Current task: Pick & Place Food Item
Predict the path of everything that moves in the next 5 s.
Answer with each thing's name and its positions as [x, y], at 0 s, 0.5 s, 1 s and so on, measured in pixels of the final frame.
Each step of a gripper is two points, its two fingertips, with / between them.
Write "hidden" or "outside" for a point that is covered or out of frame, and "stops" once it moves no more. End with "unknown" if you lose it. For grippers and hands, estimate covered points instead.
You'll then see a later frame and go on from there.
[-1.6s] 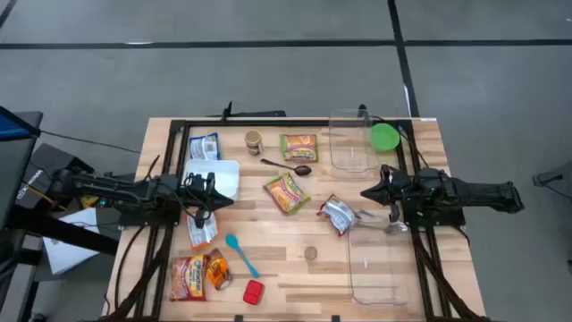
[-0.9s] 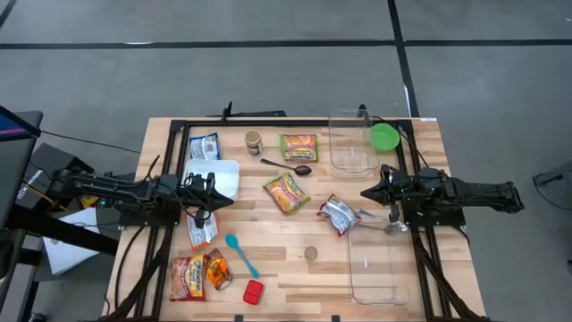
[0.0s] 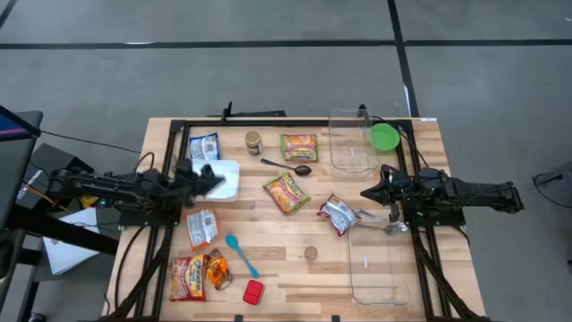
robot's left gripper: [224, 172]/[224, 172] [202, 144]/[202, 144] [161, 108]/[160, 110] [169, 73]/[172, 85] [189, 79]/[201, 100] [193, 84]/[205, 103] [204, 88]/[216, 108] [213, 92]/[224, 112] [218, 94]/[229, 114] stops
robot's right gripper: [361, 194]/[361, 194] [361, 194]/[361, 194] [378, 158]/[378, 158] [448, 134]/[447, 133] [413, 137]/[414, 120] [399, 195]/[394, 175] [401, 211]/[392, 193] [387, 210]/[377, 193] [384, 206]/[374, 190] stops

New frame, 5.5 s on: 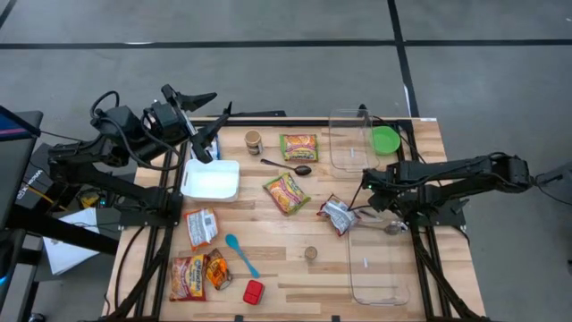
small clear bottle with white cap: hidden hidden hidden hidden [361, 159] [358, 148] [354, 133] [352, 128] [353, 127] [352, 126] [349, 142]
robot's left gripper: [218, 94]/[230, 114] [220, 97]/[231, 116] [220, 97]/[231, 117] [220, 98]/[231, 117] [220, 98]/[231, 117] [232, 103]/[242, 123] [235, 104]/[246, 124] [235, 104]/[245, 123] [234, 101]/[244, 119] stops
robot's right gripper: [384, 205]/[373, 192] [381, 202]/[374, 193] [381, 205]/[374, 197] [379, 197]/[375, 186] [363, 172]/[366, 161] [352, 138]/[357, 129] [353, 127]/[358, 119] [350, 119]/[353, 112] [353, 123]/[353, 116] [353, 122]/[353, 113] [347, 141]/[347, 132]

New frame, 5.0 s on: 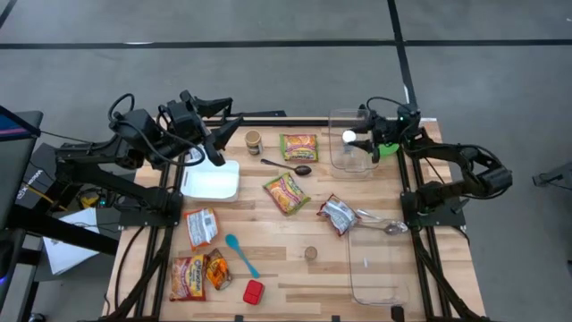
small clear bottle with white cap: [349, 142] [347, 143] [345, 148] [343, 150] stops
robot's left gripper: [234, 100]/[244, 117] [234, 100]/[243, 117] [234, 100]/[243, 117] [234, 100]/[243, 116] [233, 99]/[243, 115] [233, 99]/[243, 115] [233, 99]/[243, 117] [236, 103]/[246, 122] [215, 89]/[231, 97] [218, 52]/[232, 54] [192, 89]/[207, 93]
robot's right gripper: [347, 141]/[347, 132] [345, 141]/[345, 132] [344, 146]/[345, 137] [340, 151]/[340, 142] [339, 148]/[340, 137] [345, 136]/[345, 124] [367, 134]/[357, 123] [401, 120]/[382, 109] [393, 114]/[376, 105] stops

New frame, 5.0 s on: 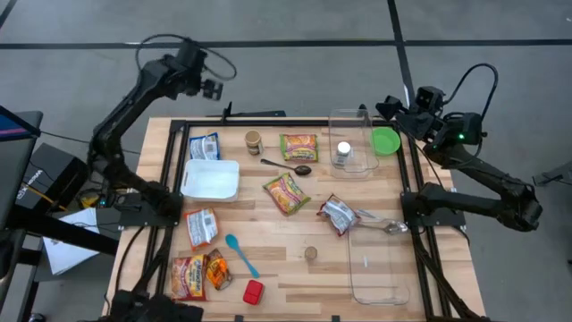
robot's left gripper: [192, 89]/[207, 93] [196, 127]/[210, 130] [198, 139]/[209, 139] [203, 140]/[210, 139] [203, 140]/[208, 140] [201, 143]/[206, 142] [200, 143]/[207, 143] [203, 144]/[209, 143] [204, 144]/[209, 144] [206, 137]/[211, 136] [215, 125]/[220, 125]

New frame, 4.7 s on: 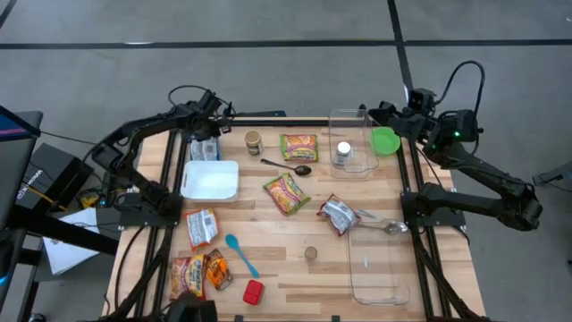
blue and white snack bag: [205, 149] [205, 149] [205, 149] [205, 149] [204, 149] [204, 149] [211, 144] [219, 138] [224, 136] [228, 135] [231, 134]
robot's left gripper: [211, 135]/[216, 134] [216, 124]/[221, 125] [214, 131]/[219, 132] [213, 134]/[218, 135] [212, 138]/[217, 139] [216, 137]/[216, 137] [220, 133]/[220, 133] [220, 118]/[220, 118] [219, 109]/[219, 109] [216, 92]/[216, 92] [221, 99]/[221, 99]

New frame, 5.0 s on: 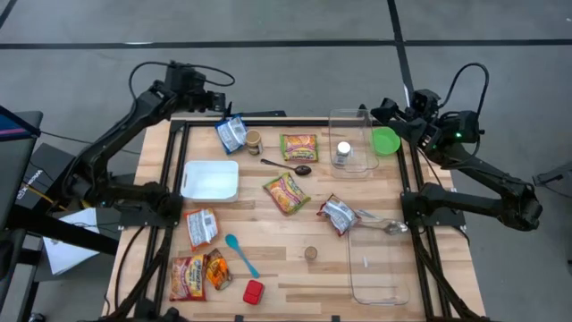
blue and white snack bag: [231, 134] [231, 134] [231, 134] [232, 135] [232, 135] [232, 135] [232, 135] [232, 135] [232, 135] [234, 126] [236, 105]
robot's left gripper: [221, 99]/[221, 99] [216, 98]/[218, 98] [225, 115]/[237, 115] [226, 125]/[237, 125] [224, 127]/[234, 127] [223, 127]/[231, 127] [224, 129]/[233, 126] [224, 130]/[233, 128] [228, 128]/[228, 128] [230, 122]/[230, 122] [230, 98]/[230, 98]

